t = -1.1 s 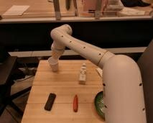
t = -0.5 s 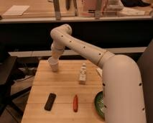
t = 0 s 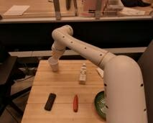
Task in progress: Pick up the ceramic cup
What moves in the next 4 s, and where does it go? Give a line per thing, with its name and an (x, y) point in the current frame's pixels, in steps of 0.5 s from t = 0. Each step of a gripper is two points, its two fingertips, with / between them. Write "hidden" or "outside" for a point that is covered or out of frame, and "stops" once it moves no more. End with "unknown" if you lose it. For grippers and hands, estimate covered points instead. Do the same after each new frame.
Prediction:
robot's right gripper: (57, 62)/(52, 58) (63, 65)/(50, 57) (63, 65)/(50, 57) (63, 67)/(50, 59) (63, 69)/(51, 62) (62, 70)/(51, 64) (58, 69)/(54, 67) (57, 65)/(56, 65) (58, 65)/(58, 65)

